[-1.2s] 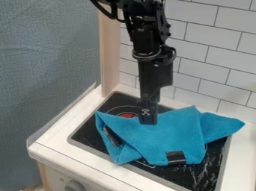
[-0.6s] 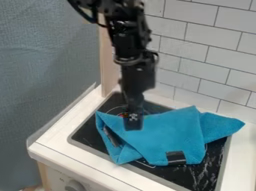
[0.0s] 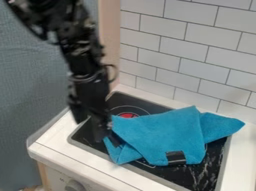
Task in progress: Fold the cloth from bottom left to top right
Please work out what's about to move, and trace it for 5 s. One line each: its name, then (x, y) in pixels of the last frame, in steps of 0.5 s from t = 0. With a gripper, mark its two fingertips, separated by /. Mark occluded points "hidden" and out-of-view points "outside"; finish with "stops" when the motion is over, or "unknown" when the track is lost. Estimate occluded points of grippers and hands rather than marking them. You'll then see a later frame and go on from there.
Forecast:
blue cloth: (166, 135) (166, 135) (166, 135) (167, 135) (168, 135) (169, 135) (168, 136) (169, 135) (173, 132) (182, 128) (186, 126)
black robot gripper: (99, 141)/(79, 123) (97, 137)/(65, 131) (100, 134)/(68, 133) (111, 134)/(81, 135) (119, 139)/(94, 139) (117, 143)/(104, 141) (114, 147)/(107, 145) (120, 132)/(114, 131) (137, 117)/(131, 117) (168, 108)/(163, 107) (185, 115)/(179, 113)

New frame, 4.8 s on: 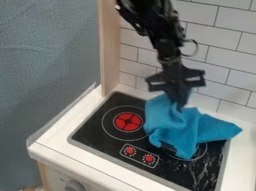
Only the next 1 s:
black robot gripper: (181, 110)/(176, 109) (190, 121)/(183, 120) (190, 127)/(180, 122)

